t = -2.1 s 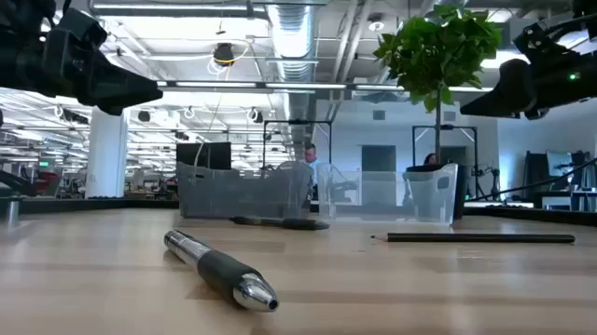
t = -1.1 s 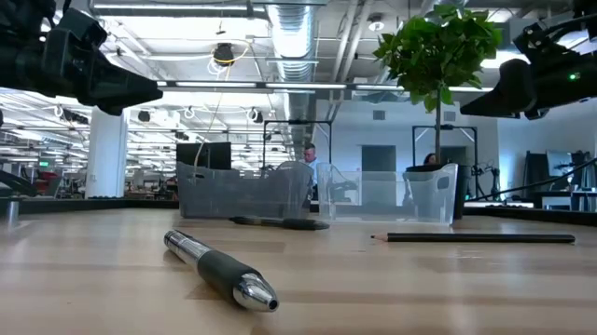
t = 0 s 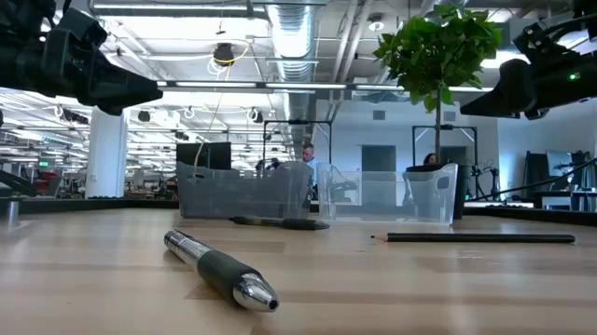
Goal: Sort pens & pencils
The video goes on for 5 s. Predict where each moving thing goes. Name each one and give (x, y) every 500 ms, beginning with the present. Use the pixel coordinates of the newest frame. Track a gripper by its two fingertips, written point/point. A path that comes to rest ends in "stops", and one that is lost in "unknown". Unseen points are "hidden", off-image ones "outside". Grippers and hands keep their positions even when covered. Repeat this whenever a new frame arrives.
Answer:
robot's right gripper: (459, 111)/(461, 112) (459, 111)/(461, 112) (459, 111)/(461, 112) (453, 104)/(455, 107) (451, 96)/(455, 108) (441, 43)/(441, 55) (465, 74)/(450, 93) (568, 152)/(524, 161) (591, 219)/(542, 211) (595, 253)/(548, 237) outside/(553, 241)

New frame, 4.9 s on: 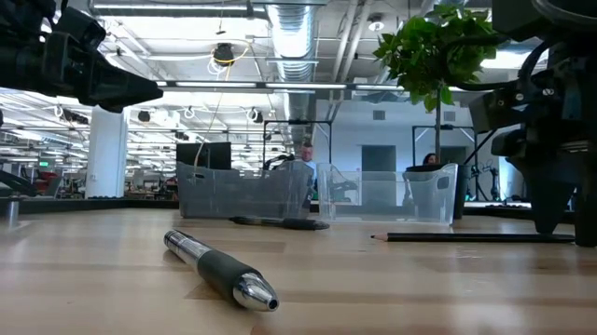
robot's right gripper: outside/(552, 241) outside/(567, 247) outside/(564, 247) (591, 259)/(556, 247) (590, 258)/(557, 247) (593, 258)/(556, 246) (590, 258)/(549, 245) (594, 259)/(548, 245) (594, 258)/(557, 246) outside/(575, 249) outside/(580, 250)

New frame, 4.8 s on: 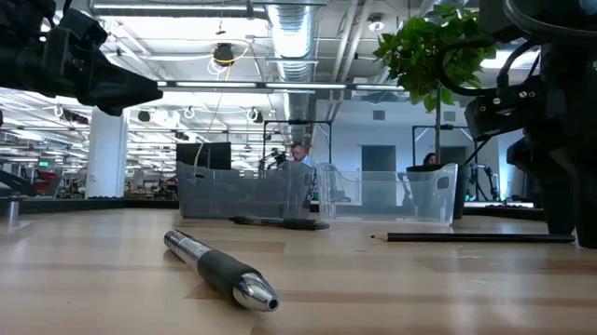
robot's right gripper: outside/(577, 250) outside/(577, 248) outside/(564, 246) outside/(557, 246) (595, 258)/(556, 246) (583, 255)/(559, 248) outside/(581, 259) stops

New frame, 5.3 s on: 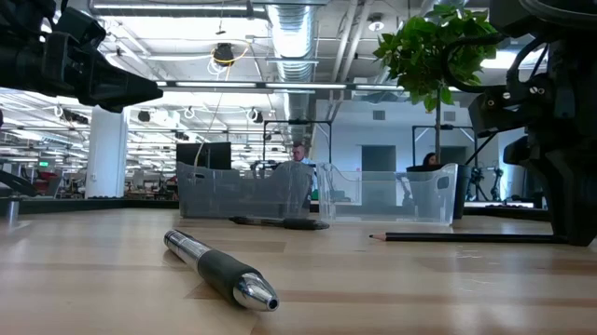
black pencil: (473, 238) (471, 235) (471, 234) (471, 234) (471, 234) (465, 226) (446, 192) (418, 158) (399, 147) (391, 155) (389, 188)
robot's right gripper: outside/(582, 261) (595, 265)/(585, 262) (595, 265)/(585, 262) (583, 262)/(575, 258) (575, 257)/(567, 254) (567, 245)/(560, 243) (549, 216)/(543, 215) (504, 159)/(502, 159) (454, 141)/(454, 141) (442, 155)/(442, 154) (437, 186)/(437, 184)

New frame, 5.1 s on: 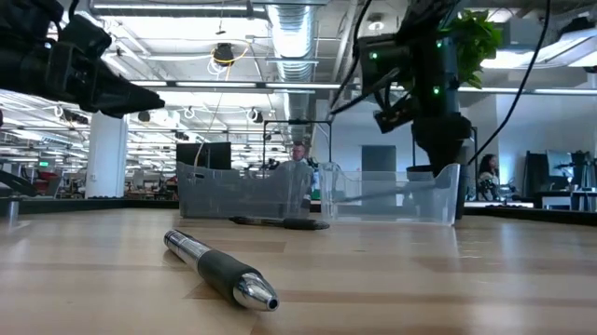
black pencil: (389, 193) (392, 199) (393, 215) stops
robot's right gripper: (439, 190)/(439, 188) (441, 195)/(440, 193) (441, 196)/(440, 192) (401, 141)/(403, 140) (344, 98)/(351, 106) (325, 174)/(332, 175) (310, 186)/(318, 189) (299, 181)/(312, 186) (297, 180)/(310, 185) (310, 185)/(321, 189) (323, 188)/(334, 190)

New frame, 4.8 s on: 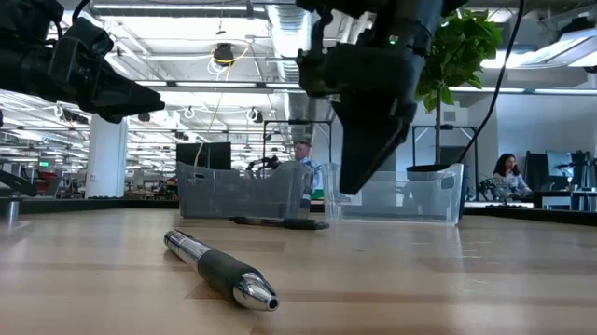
black pen: (280, 222) (280, 222) (280, 222) (280, 222) (278, 223) (273, 223) (277, 223) (272, 215) (253, 175) (241, 138) (247, 151)
robot's right gripper: (340, 194)/(348, 194) (311, 184)/(326, 187) (306, 195)/(326, 198) (300, 230)/(320, 227) (300, 232)/(318, 231) (306, 234)/(317, 233) (310, 235)/(315, 235) (310, 233)/(314, 232) (285, 180)/(289, 181) (266, 134)/(270, 134) (276, 145)/(280, 145)

